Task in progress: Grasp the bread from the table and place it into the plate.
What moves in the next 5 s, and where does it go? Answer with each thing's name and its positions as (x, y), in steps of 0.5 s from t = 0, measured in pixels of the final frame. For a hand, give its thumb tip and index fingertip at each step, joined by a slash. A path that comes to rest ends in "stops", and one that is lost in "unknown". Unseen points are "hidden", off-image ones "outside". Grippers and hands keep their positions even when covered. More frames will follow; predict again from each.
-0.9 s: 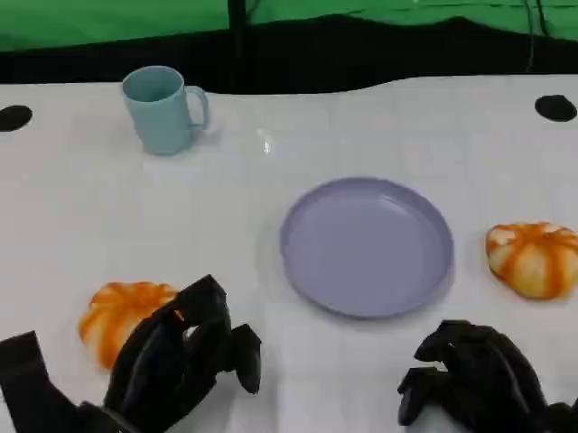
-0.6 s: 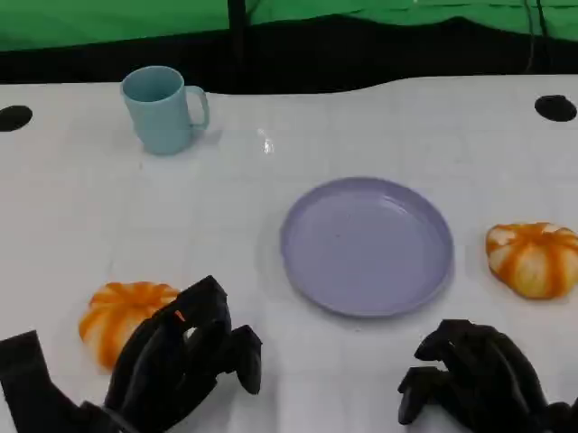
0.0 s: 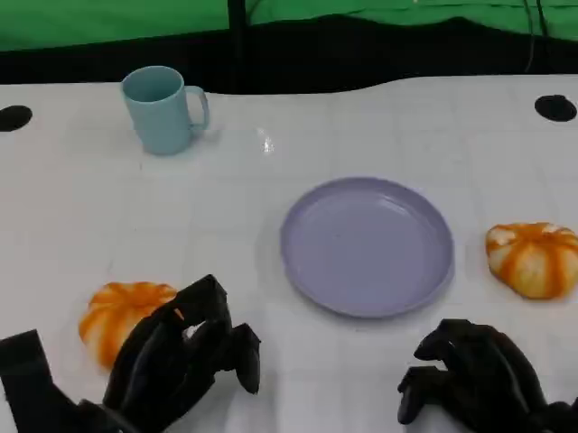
orange-striped bread bun: (133, 327) (133, 327) (133, 327) (134, 327) (134, 325) (130, 314) (135, 297) (147, 280) (178, 254) (240, 228) (311, 212)
left robot hand: (252, 391)/(227, 337) (238, 359)/(242, 297) (198, 333)/(221, 240) (162, 364)/(190, 256) (145, 365)/(178, 275) (137, 351)/(167, 280) (147, 332)/(166, 271) (167, 313)/(171, 258) (201, 291)/(198, 238) (256, 270)/(257, 217) (321, 253)/(325, 203)

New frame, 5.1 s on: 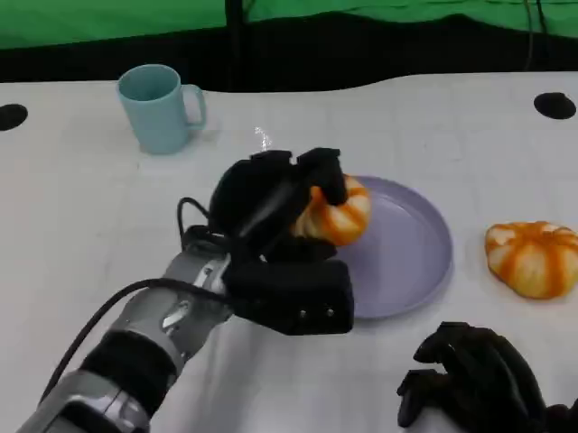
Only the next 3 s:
orange-striped bread bun: (325, 210) (365, 214) (350, 260) stops
left robot hand: (334, 250)/(339, 201) (368, 248)/(380, 203) (366, 263)/(391, 205) (351, 266)/(375, 183) (322, 274)/(344, 187) (284, 324)/(289, 260) (255, 376)/(235, 321)

